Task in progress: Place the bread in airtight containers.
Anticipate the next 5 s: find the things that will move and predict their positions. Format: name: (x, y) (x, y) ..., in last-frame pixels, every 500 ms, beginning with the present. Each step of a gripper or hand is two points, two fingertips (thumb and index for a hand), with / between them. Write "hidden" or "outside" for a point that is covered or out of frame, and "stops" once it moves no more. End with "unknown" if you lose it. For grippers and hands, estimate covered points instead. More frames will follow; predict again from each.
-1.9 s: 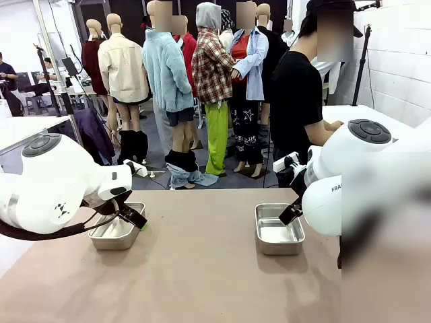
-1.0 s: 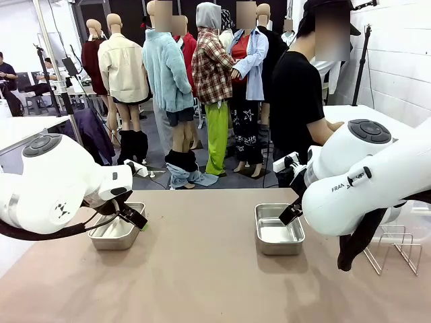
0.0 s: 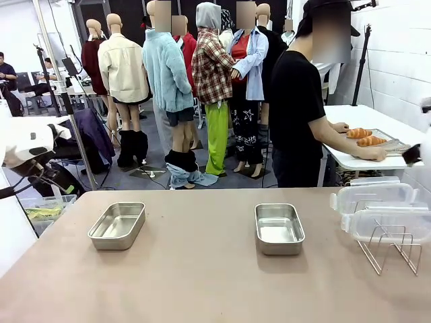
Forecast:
perforated metal tray: (374, 143) (369, 140) (363, 137) (355, 136) (350, 136) (339, 138) (287, 144) (265, 151) (244, 158) (229, 163) (220, 166)
golden croissant: (359, 133) (355, 130) (350, 127) (347, 125) (350, 127) (345, 130) (306, 137) (289, 146) (272, 154) (260, 159) (252, 162)
golden croissant: (371, 141) (366, 138) (361, 135) (351, 134) (345, 133) (329, 135) (280, 143) (259, 148) (238, 154) (222, 158) (213, 162)
metal tongs: (389, 147) (383, 144) (376, 141) (362, 141) (348, 140) (324, 140) (264, 144) (239, 148) (214, 151) (194, 154) (181, 158)
hand on the left: (385, 151)/(384, 157) (379, 148)/(377, 155) (372, 146)/(370, 153) (354, 144)/(351, 150) (336, 143)/(332, 149) (310, 142)/(305, 147) (250, 144)/(245, 149) (227, 146)/(222, 150) (204, 148)/(200, 150) (186, 151)/(181, 153) (173, 157)/(167, 159)
hand on the right: (344, 130)/(349, 129) (340, 127)/(345, 125) (337, 124)/(341, 122) (337, 121)/(342, 120) (345, 122)/(351, 121) (348, 124)/(354, 125) (317, 135)/(321, 135) (305, 144)/(310, 146) (293, 154)/(298, 157) (284, 160)/(289, 163) (276, 161)/(282, 164)
robot's right gripper: outside/(405, 162) outside/(421, 169) stops

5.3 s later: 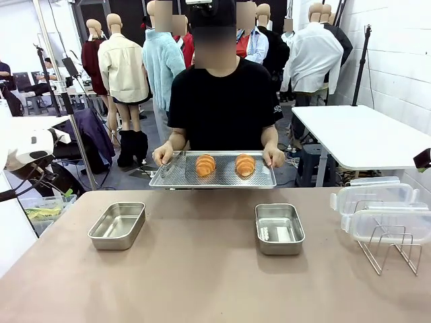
perforated metal tray: (213, 170) (212, 174) (213, 170) (218, 167) (223, 164) (228, 161) (225, 162) (222, 164) (225, 163) (230, 160) (233, 158)
golden croissant: (245, 165) (243, 169) (242, 165) (247, 162) (252, 160) (257, 157) (253, 159) (249, 160) (251, 159) (256, 156) (260, 155)
golden croissant: (205, 165) (203, 170) (204, 166) (209, 163) (214, 160) (220, 157) (216, 159) (212, 161) (215, 159) (220, 157) (224, 155)
metal tongs: (172, 162) (171, 167) (172, 161) (178, 159) (185, 157) (191, 154) (187, 156) (183, 159) (186, 157) (191, 155) (196, 153)
hand on the left: (164, 161)/(159, 164) (162, 166)/(156, 169) (164, 162)/(158, 165) (170, 159)/(164, 162) (176, 157)/(170, 160) (182, 154)/(176, 157) (178, 155)/(172, 159) (173, 158)/(167, 163) (176, 157)/(171, 162) (182, 153)/(176, 158) (187, 150)/(181, 155)
hand on the right: (269, 164)/(275, 166) (267, 168)/(273, 170) (265, 164)/(271, 167) (270, 161)/(276, 165) (275, 158)/(280, 162) (279, 155)/(284, 160) (276, 155)/(280, 161) (271, 157)/(275, 162) (272, 154)/(277, 159) (277, 151)/(282, 157) (283, 148)/(287, 156)
robot's left gripper: (68, 194)/(45, 183) (68, 194)/(45, 183) (69, 194)/(47, 183) (92, 186)/(70, 173) (95, 186)/(72, 174) (102, 192)/(79, 181) (102, 199)/(76, 194) (111, 207)/(84, 207) (113, 209)/(87, 209) (118, 217)/(93, 217) (122, 216)/(98, 217)
robot's right gripper: outside/(421, 169) outside/(421, 169) outside/(419, 168) (401, 134)/(366, 143) (393, 133)/(358, 142) (348, 147)/(317, 157) (325, 188)/(294, 196) (325, 214)/(294, 221) (325, 217)/(294, 223) (318, 232)/(288, 236) (310, 225)/(282, 225)

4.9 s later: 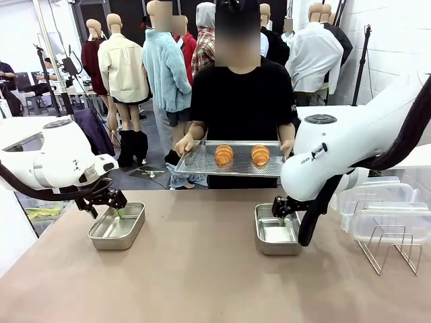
stainless steel container: (117, 226) (117, 226) (117, 226) (117, 226) (118, 225) (118, 225) (116, 215) (108, 196) (99, 190) stops
stainless steel container: (279, 229) (279, 229) (279, 229) (280, 230) (281, 230) (281, 230) (283, 217) (292, 192) (304, 188) (304, 197) (304, 197)
golden croissant: (224, 155) (225, 154) (225, 155) (224, 155) (222, 153) (222, 153) (222, 152) (221, 151) (221, 154) (220, 159) (220, 164)
metal tongs: (195, 153) (197, 152) (197, 153) (195, 153) (194, 152) (193, 152) (193, 150) (193, 150) (193, 153) (194, 158) (208, 157)
hand on the left: (187, 150)/(181, 155) (189, 150)/(182, 155) (188, 150)/(181, 155) (187, 150)/(180, 155) (186, 149)/(179, 155) (185, 149)/(179, 154) (186, 148)/(179, 153) (185, 147)/(178, 151) (191, 149)/(181, 152) (202, 154)/(187, 157) (210, 152)/(200, 156)
hand on the right: (282, 149)/(286, 156) (284, 148)/(288, 155) (284, 148)/(287, 155) (283, 149)/(286, 155) (281, 149)/(285, 155) (278, 150)/(284, 155) (279, 148)/(285, 154) (278, 148)/(285, 154) (278, 150)/(285, 156) (277, 153)/(284, 158) (276, 155)/(283, 160)
robot's left gripper: (122, 216)/(97, 217) (123, 219)/(99, 220) (118, 220)/(104, 221) (110, 220)/(108, 220) (110, 221)/(109, 221) (110, 221)/(109, 221) (110, 218)/(109, 218) (96, 187)/(95, 187) (91, 187)/(90, 187) stops
robot's right gripper: (310, 224)/(281, 225) (312, 229)/(284, 230) (305, 232)/(290, 232) (297, 231)/(296, 231) (297, 231)/(296, 231) (297, 231)/(296, 231) (298, 226)/(297, 226) (311, 184)/(310, 184) (322, 197)/(321, 197) (322, 202)/(320, 201) (322, 201)/(320, 201)

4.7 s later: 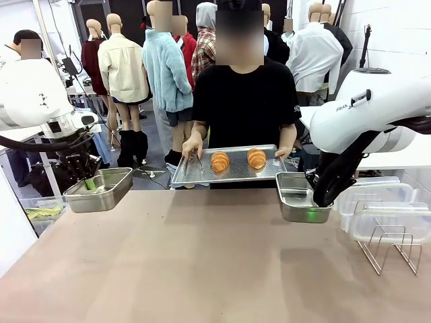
perforated metal tray: (230, 165) (232, 168) (233, 170) (239, 173) (241, 176) (243, 176) (243, 175) (240, 175) (228, 176) (228, 174) (236, 172)
golden croissant: (256, 159) (258, 160) (259, 161) (267, 145) (283, 166) (296, 195) (297, 196) (297, 197) (297, 197) (297, 197) (294, 200)
golden croissant: (220, 162) (220, 165) (220, 168) (226, 171) (230, 173) (234, 174) (233, 172) (229, 172) (219, 173) (218, 171) (225, 170)
metal tongs: (193, 160) (218, 155) (243, 149) (246, 139) (263, 152) (273, 159) (226, 150) (187, 142) (181, 138) (184, 137) (198, 136)
hand on the left: (199, 157)/(187, 159) (217, 148)/(208, 154) (235, 140)/(230, 149) (237, 132)/(234, 142) (251, 141)/(245, 153) (263, 147)/(254, 158) (225, 145)/(217, 151) (194, 143)/(186, 146) (190, 143)/(182, 146) (193, 140)/(184, 144) (199, 136)/(193, 143)
hand on the right: (276, 155)/(283, 160) (276, 155)/(283, 160) (276, 155)/(283, 160) (281, 158)/(287, 162) (286, 158)/(291, 163) (289, 157)/(294, 161) (289, 159)/(294, 163) (286, 161)/(291, 165) (276, 162)/(282, 166) (276, 161)/(281, 164) (282, 159)/(288, 163)

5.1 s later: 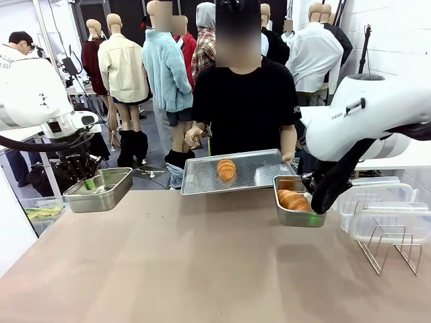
stainless steel container: (300, 201) (290, 223) (288, 229) (287, 231) stops
golden croissant: (294, 201) (284, 224) (282, 230) stops
metal tongs: (201, 136) (205, 139) (206, 140) (206, 142) (206, 143) (206, 143) (207, 143) (208, 144) (210, 146) (215, 149) (221, 151)
hand on the left: (201, 135)/(196, 144) (204, 136)/(198, 145) (205, 137)/(197, 146) (205, 137)/(196, 146) (206, 138)/(196, 146) (206, 139)/(197, 147) (207, 139)/(198, 147) (208, 139)/(199, 148) (209, 140)/(200, 148) (213, 141)/(205, 149) (218, 142)/(209, 150)
robot's right gripper: (319, 205)/(318, 204) (307, 225)/(306, 225) (304, 235)/(303, 235) (309, 232)/(296, 231) (321, 225)/(293, 222) (328, 201)/(297, 201) (331, 196)/(299, 196) (331, 197)/(299, 197) (354, 169)/(321, 170) (401, 156)/(366, 154) outside/(407, 146)

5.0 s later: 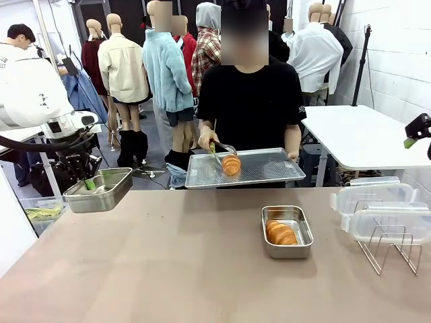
perforated metal tray: (244, 168) (243, 168) (242, 169) (242, 169) (245, 168) (245, 167) (243, 167) (231, 169) (223, 171) (220, 169) (228, 170)
golden croissant: (231, 164) (232, 163) (207, 151) (170, 143) (120, 155) (110, 176) (104, 188) stops
metal tongs: (221, 151) (221, 150) (201, 142) (169, 136) (126, 141) (123, 141) (149, 137) (181, 143) (186, 148) (191, 149) (203, 152)
hand on the left: (218, 142)/(209, 150) (218, 141)/(209, 150) (200, 135)/(190, 143) (171, 129)/(161, 135) (140, 135)/(128, 134) (139, 135)/(125, 133) (158, 135)/(147, 136) (185, 141)/(177, 147) (186, 144)/(180, 152) (187, 145)/(181, 153) (198, 146)/(190, 153)
hand on the right: (290, 157)/(295, 161) (289, 157)/(294, 161) (289, 157)/(294, 162) (288, 157)/(294, 162) (290, 157)/(295, 161) (289, 155)/(295, 159) (287, 156)/(293, 160) (278, 158)/(284, 163) (270, 160)/(276, 165) (268, 158)/(274, 164) (277, 159)/(284, 164)

